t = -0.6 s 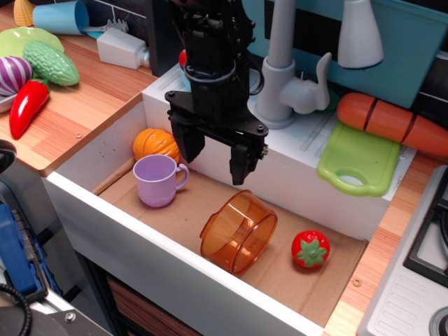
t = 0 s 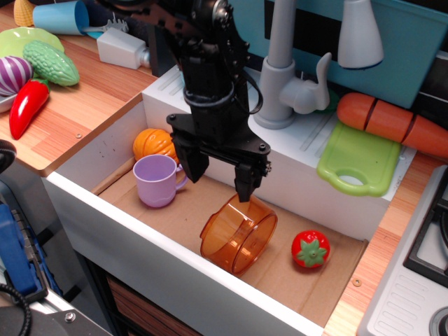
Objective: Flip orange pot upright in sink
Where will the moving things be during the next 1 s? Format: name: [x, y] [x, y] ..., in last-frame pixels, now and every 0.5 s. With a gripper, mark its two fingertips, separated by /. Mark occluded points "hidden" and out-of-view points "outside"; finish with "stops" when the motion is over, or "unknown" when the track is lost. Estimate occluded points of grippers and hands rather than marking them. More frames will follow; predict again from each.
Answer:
black robot gripper: [195, 182]/[244, 202] [207, 196]/[256, 211] [214, 209]/[261, 221]

